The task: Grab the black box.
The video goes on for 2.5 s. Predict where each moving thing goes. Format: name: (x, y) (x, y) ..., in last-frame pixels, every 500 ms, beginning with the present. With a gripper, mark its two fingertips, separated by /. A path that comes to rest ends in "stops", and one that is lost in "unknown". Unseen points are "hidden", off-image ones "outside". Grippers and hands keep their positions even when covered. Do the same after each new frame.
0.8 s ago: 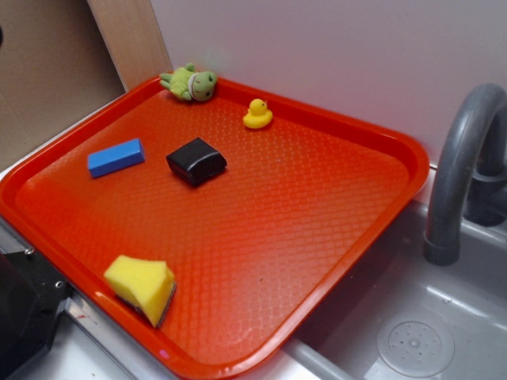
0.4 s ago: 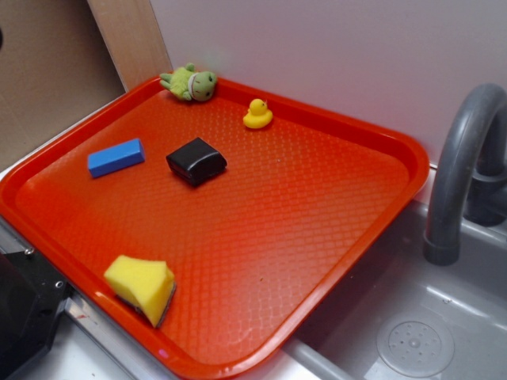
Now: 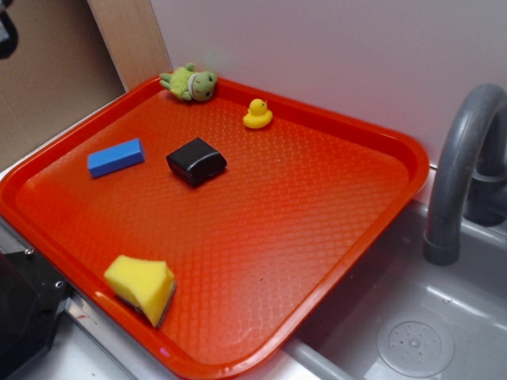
black box: (196, 161) (196, 161) (196, 161) (196, 162) (196, 163) (172, 118)
black robot gripper: outside outside (156, 142)/(207, 172) (164, 156)/(211, 189) (170, 161)/(215, 194) (140, 119)/(196, 145)

